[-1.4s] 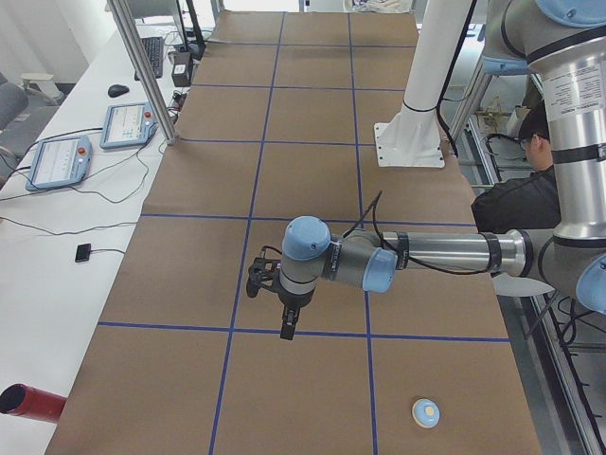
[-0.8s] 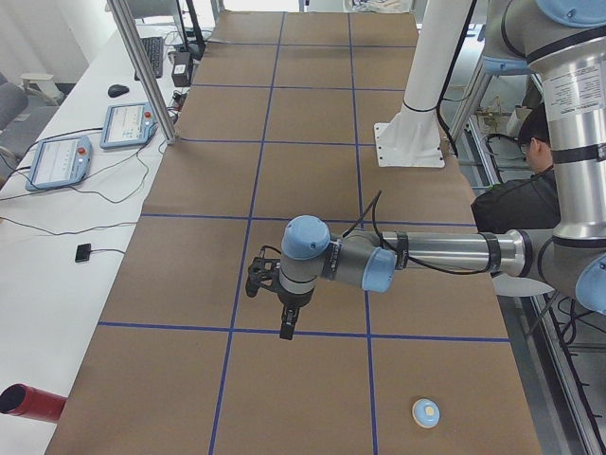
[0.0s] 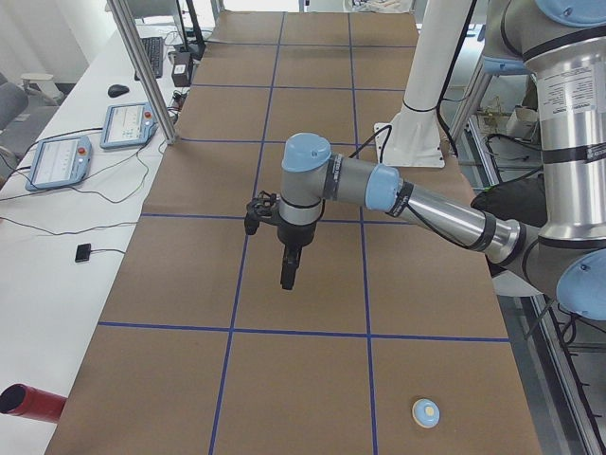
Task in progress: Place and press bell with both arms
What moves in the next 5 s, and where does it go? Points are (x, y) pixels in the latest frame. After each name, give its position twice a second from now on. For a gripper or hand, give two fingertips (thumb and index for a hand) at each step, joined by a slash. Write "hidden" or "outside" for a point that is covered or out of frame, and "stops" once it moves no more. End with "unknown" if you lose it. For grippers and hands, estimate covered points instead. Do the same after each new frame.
seated person's hand: outside outside outside (545, 159)/(539, 151) (551, 166)/(549, 157) stops
robot's left gripper: (287, 289)/(293, 260) (297, 249)/(297, 223) (308, 210)/(298, 189) (327, 209)/(312, 194) (356, 238)/(332, 229) (389, 273)/(359, 268) (406, 310)/(374, 305) (416, 348)/(383, 342) (423, 379)/(390, 372) (435, 393)/(402, 386) (445, 398)/(411, 391)

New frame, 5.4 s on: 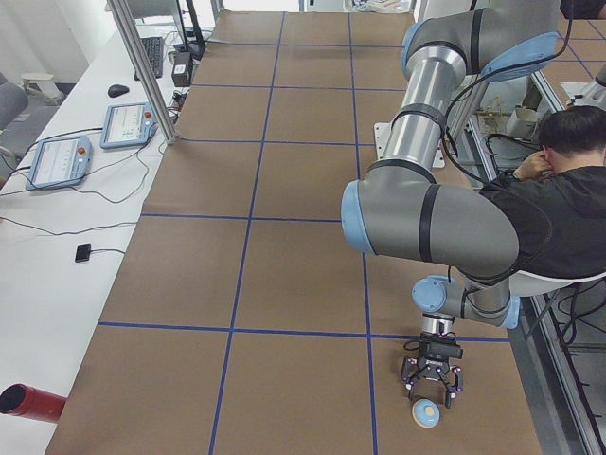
blue bell with cream button: (426, 412) (426, 413) (427, 413) (430, 414) (440, 417) (450, 420) (456, 422) (458, 423) (461, 423) (464, 423) (467, 423)
seated person's hand: (552, 168)/(547, 155) (552, 168)/(547, 156) (553, 168)/(547, 156) (549, 169)/(544, 157) (536, 168)/(534, 157) (522, 167)/(523, 157) (515, 166)/(515, 157) (513, 166)/(510, 157) (510, 165)/(504, 157) (508, 165)/(500, 157) (507, 164)/(497, 156)
robot's left gripper: (445, 407)/(411, 400) (443, 417)/(409, 409) (441, 421)/(409, 413) (439, 423)/(414, 417) (454, 426)/(428, 421) (461, 431)/(435, 425) (471, 432)/(444, 426) (474, 433)/(446, 427) (475, 434)/(447, 428) (477, 434)/(449, 428) (481, 432)/(452, 427)

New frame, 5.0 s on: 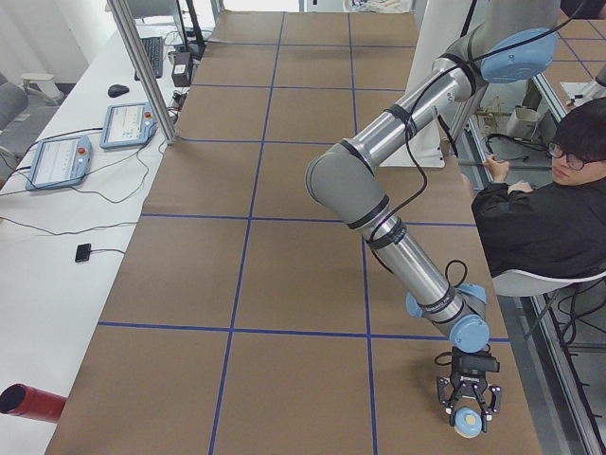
blue bell with cream button: (468, 423) (482, 424) (497, 426) (511, 428) (533, 424) (554, 420) (573, 403) (592, 384) (601, 364) (592, 339) (586, 311)
seated person's hand: (507, 164)/(497, 156) (498, 163)/(489, 157) (489, 162)/(481, 158) (481, 161)/(473, 158) (481, 161)/(473, 159) (481, 160)/(474, 159) (480, 162)/(474, 161) (480, 164)/(473, 164) stops
robot's left gripper: (482, 432)/(453, 426) (500, 430)/(471, 424) (512, 434)/(481, 426) (529, 441)/(496, 431) (552, 444)/(516, 432) (574, 439)/(536, 426) (598, 421)/(558, 406) outside/(592, 392) outside/(590, 364) (604, 355)/(580, 337) (599, 321)/(579, 307)

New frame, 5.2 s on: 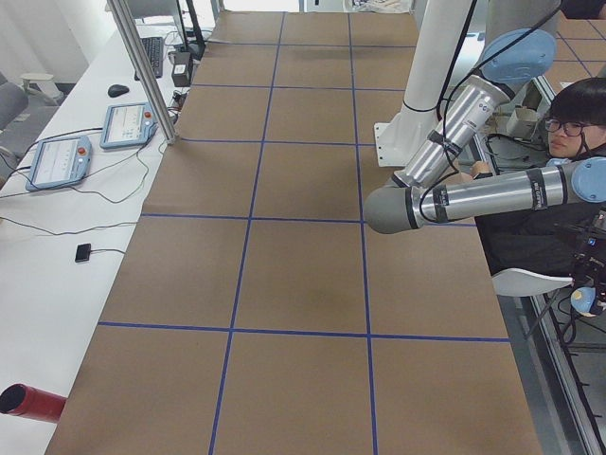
blue bell with cream button: (584, 301) (592, 296) (598, 291) (590, 280) (558, 257) (529, 237) (502, 220) (475, 203) (436, 187) (391, 171) (351, 155)
robot's left gripper: (594, 315)/(576, 301) (600, 308)/(589, 295) (604, 303)/(599, 292) (594, 292)/(592, 282) (559, 264)/(556, 255) (523, 247)/(519, 239) (503, 228)/(498, 220) (477, 212)/(473, 204) (437, 196)/(434, 187) (391, 180)/(388, 171) (351, 166)/(350, 157)

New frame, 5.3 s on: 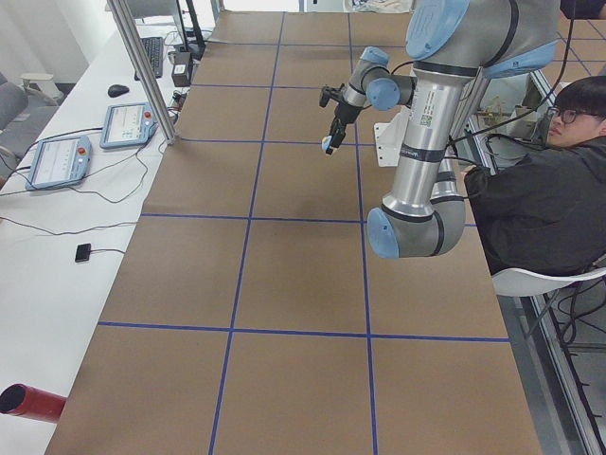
blue bell with cream button: (328, 145) (291, 120) (272, 114) (266, 116) (268, 123) (270, 130) (270, 134) (270, 139) hidden hidden hidden
robot's left gripper: (327, 153)/(327, 144) (288, 128)/(291, 118) (265, 122)/(270, 112) (260, 126)/(266, 116) (265, 134)/(269, 125) (265, 136)/(270, 127) (265, 138)/(270, 130) (262, 140)/(268, 129) (255, 137)/(262, 124) (227, 149)/(235, 136) (201, 193)/(211, 177)
robot's right gripper: (315, 10)/(313, 4) (315, 10)/(313, 4) (315, 10)/(313, 5) (315, 10)/(313, 4) (314, 9)/(312, 3) (314, 10)/(312, 4) (314, 10)/(312, 4) (314, 10)/(312, 4) (315, 11)/(314, 5) (308, 9)/(306, 3) (287, 19)/(285, 13)

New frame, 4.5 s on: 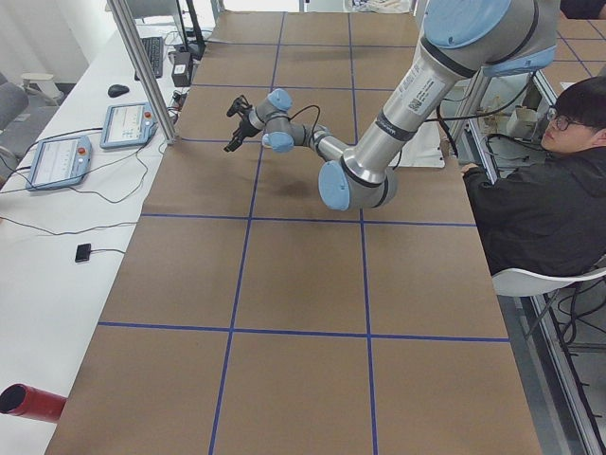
robot's left gripper: (228, 149)/(236, 136) (201, 192)/(212, 176) (188, 232)/(201, 213) (196, 277)/(211, 255) (222, 322)/(238, 297) (230, 342)/(248, 315) stops
robot's right gripper: (308, 9)/(306, 3) (287, 19)/(286, 13) (271, 53)/(271, 45) (266, 84)/(268, 75) (264, 106)/(267, 99) (266, 121)/(266, 121) (265, 131)/(265, 131) (263, 134)/(263, 134) (264, 135)/(264, 135) (264, 136)/(264, 136) (260, 124)/(261, 121)

